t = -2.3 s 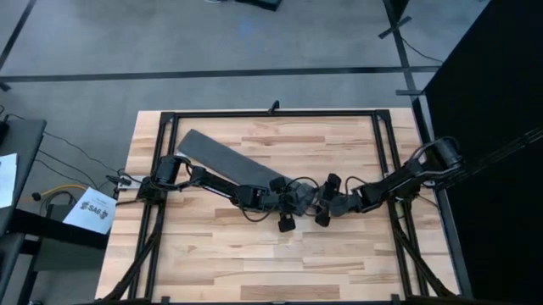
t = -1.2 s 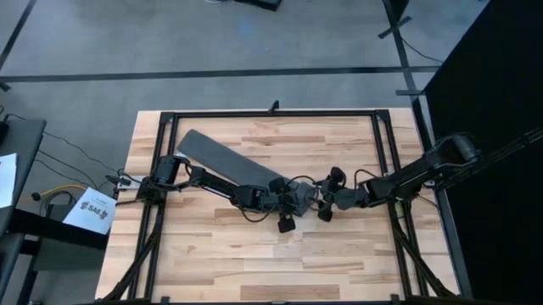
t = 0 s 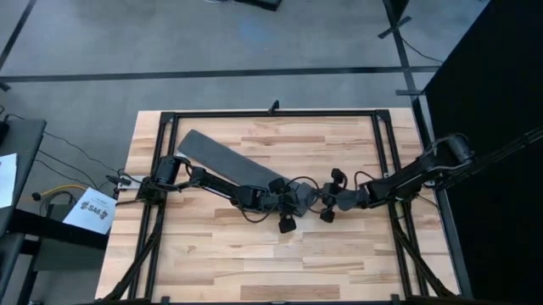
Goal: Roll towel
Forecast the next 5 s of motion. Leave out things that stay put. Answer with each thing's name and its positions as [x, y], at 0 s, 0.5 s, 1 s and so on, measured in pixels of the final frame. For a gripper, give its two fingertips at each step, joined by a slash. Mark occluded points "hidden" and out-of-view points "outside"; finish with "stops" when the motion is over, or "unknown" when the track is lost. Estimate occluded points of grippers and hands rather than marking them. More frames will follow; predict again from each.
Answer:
left gripper: [299, 207]/[298, 202] [299, 207]/[298, 202] [298, 206]/[298, 202] [298, 205]/[297, 201] [294, 207]/[292, 197] [279, 209]/[275, 192] [275, 209]/[272, 191] stops
right gripper: [314, 190]/[310, 199] [313, 191]/[310, 197] [311, 192]/[309, 196] [310, 193]/[308, 197] [306, 194]/[304, 198] [295, 197]/[296, 202] [291, 198]/[293, 202] [289, 199]/[292, 203] stops

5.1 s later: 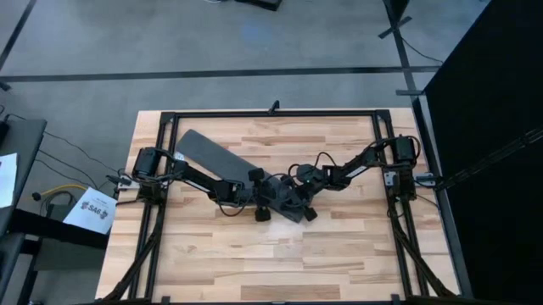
left gripper: [275, 206]/[273, 196] [273, 204]/[272, 199] [272, 204]/[271, 199] [278, 212]/[276, 196] [284, 223]/[285, 205] [288, 226]/[288, 208] [288, 225]/[288, 208] [288, 225]/[288, 208] [288, 225]/[288, 208] [293, 220]/[291, 204] [292, 213]/[289, 197]
right gripper: [288, 202]/[290, 205] [290, 203]/[292, 206] [291, 204]/[293, 207] [291, 204]/[294, 208] [291, 204]/[294, 207] [291, 202]/[293, 206] [293, 198]/[296, 201] [295, 196]/[298, 201] stops

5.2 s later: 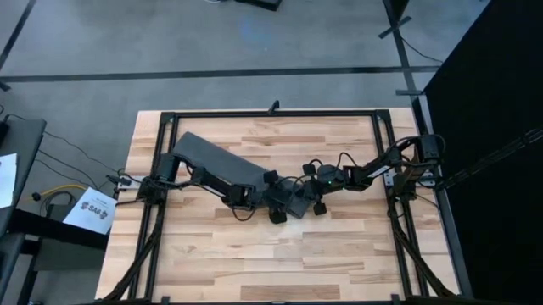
left gripper: [290, 210]/[287, 193] [291, 205]/[289, 199] [291, 205]/[289, 200] [291, 205]/[289, 201] [291, 205]/[289, 201] [290, 206]/[288, 202] [290, 206]/[288, 202] [290, 214]/[287, 206] [290, 222]/[285, 210] [295, 214]/[288, 201] [292, 215]/[286, 202]

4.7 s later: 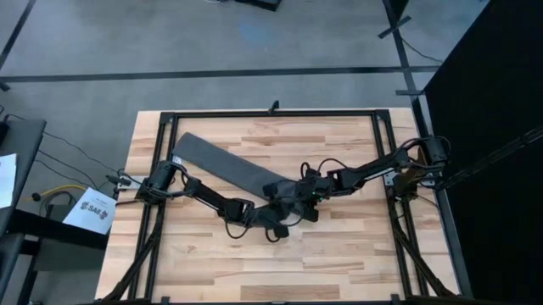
right gripper: [294, 197]/[295, 202] [294, 197]/[295, 202] [294, 197]/[295, 202] [294, 197]/[295, 202] [294, 198]/[296, 202] [295, 197]/[297, 202] [296, 197]/[298, 201] [298, 193]/[300, 197] [302, 188]/[303, 192] stops

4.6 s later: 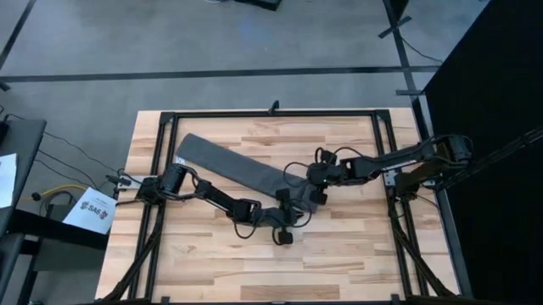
left gripper: [295, 218]/[291, 205] [296, 215]/[291, 202] [297, 212]/[291, 199] [296, 209]/[291, 196] [295, 207]/[292, 194] [295, 207]/[292, 194] [297, 204]/[296, 190] [299, 197]/[302, 183] stops
right gripper: [305, 186]/[305, 191] [305, 189]/[306, 195] [305, 191]/[307, 200] [307, 190]/[308, 202] [309, 188]/[309, 203] [314, 190]/[310, 204] stops

